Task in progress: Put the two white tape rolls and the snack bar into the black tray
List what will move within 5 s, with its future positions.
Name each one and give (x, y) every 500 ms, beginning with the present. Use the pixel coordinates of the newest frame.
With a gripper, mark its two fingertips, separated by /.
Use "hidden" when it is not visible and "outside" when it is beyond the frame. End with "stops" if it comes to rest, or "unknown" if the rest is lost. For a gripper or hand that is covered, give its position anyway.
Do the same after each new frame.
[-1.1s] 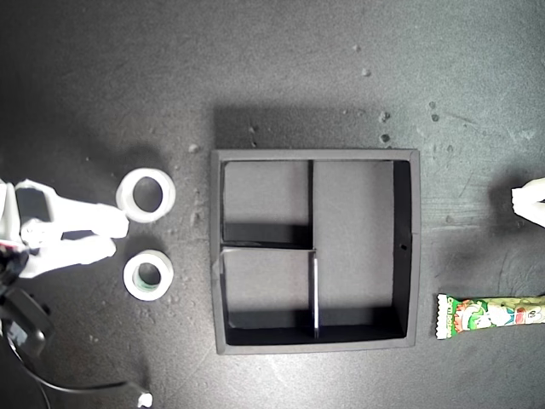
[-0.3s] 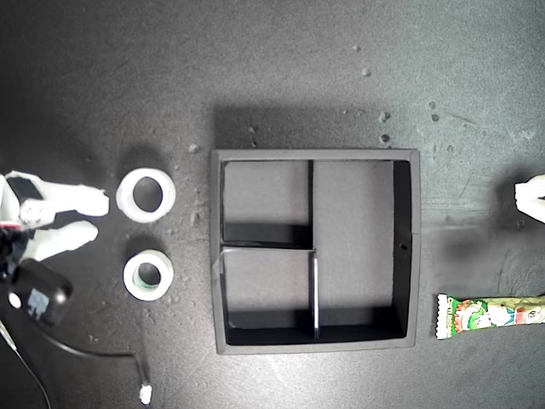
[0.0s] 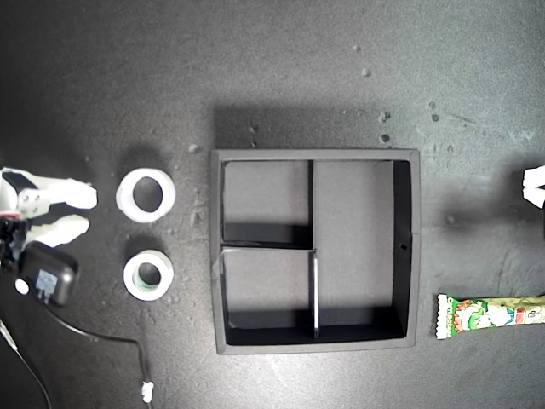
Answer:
white tape roll: (146, 195) (146, 195) (146, 195) (147, 191) (149, 181) (151, 172) (225, 181) (268, 194) hidden (259, 205) (259, 205)
left gripper: (95, 197)/(88, 223) (114, 196)/(104, 227) (127, 197)/(109, 226) (142, 196)/(118, 222) (146, 187)/(126, 210) (151, 178)/(134, 197) (229, 185)/(212, 202) (276, 192)/(257, 211) (274, 195)/(251, 223) (274, 194)/(255, 233) (196, 285)/(167, 311)
right gripper: (525, 176)/(524, 192) (525, 176)/(525, 192) (525, 176)/(525, 191) (523, 175)/(522, 190) (518, 172)/(515, 188) (512, 170)/(508, 186) (529, 194)/(525, 213) (499, 253)/(515, 282) (503, 271)/(516, 323) (502, 287)/(513, 333) (512, 296)/(517, 324)

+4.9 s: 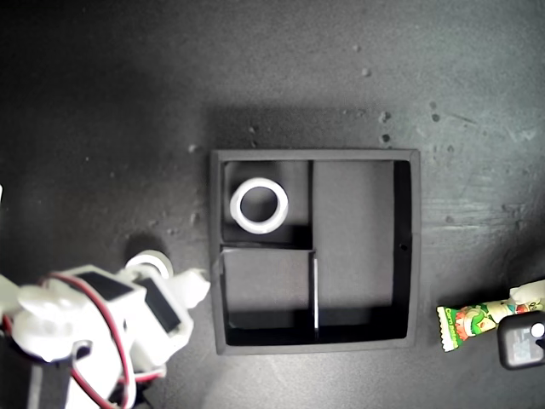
white tape roll: (148, 275) (148, 275) (151, 276) (157, 277) (158, 278) (155, 277) (145, 273) (201, 292) (267, 302) stops
green wrapped snack bar: (519, 310) (510, 294) (488, 263) (449, 252) (443, 245) (420, 228) (384, 229) (369, 234) stops
left gripper: (207, 284)/(177, 311) (162, 282)/(137, 304) (148, 274)/(129, 294) (155, 274)/(141, 291) (160, 278)/(145, 295) (159, 276)/(143, 294) (148, 274)/(133, 290) (204, 295)/(187, 310) (269, 302)/(254, 317) (272, 296)/(249, 317) (112, 233)/(99, 254)
right gripper: (511, 294)/(517, 324) (506, 279)/(512, 307) (473, 254)/(486, 278) (422, 266)/(439, 271) (416, 257)/(433, 264) (392, 236)/(413, 244) (352, 229)/(382, 240) (382, 202)/(400, 210) (495, 225)/(498, 245) (530, 249)/(531, 269) (513, 233)/(514, 249)

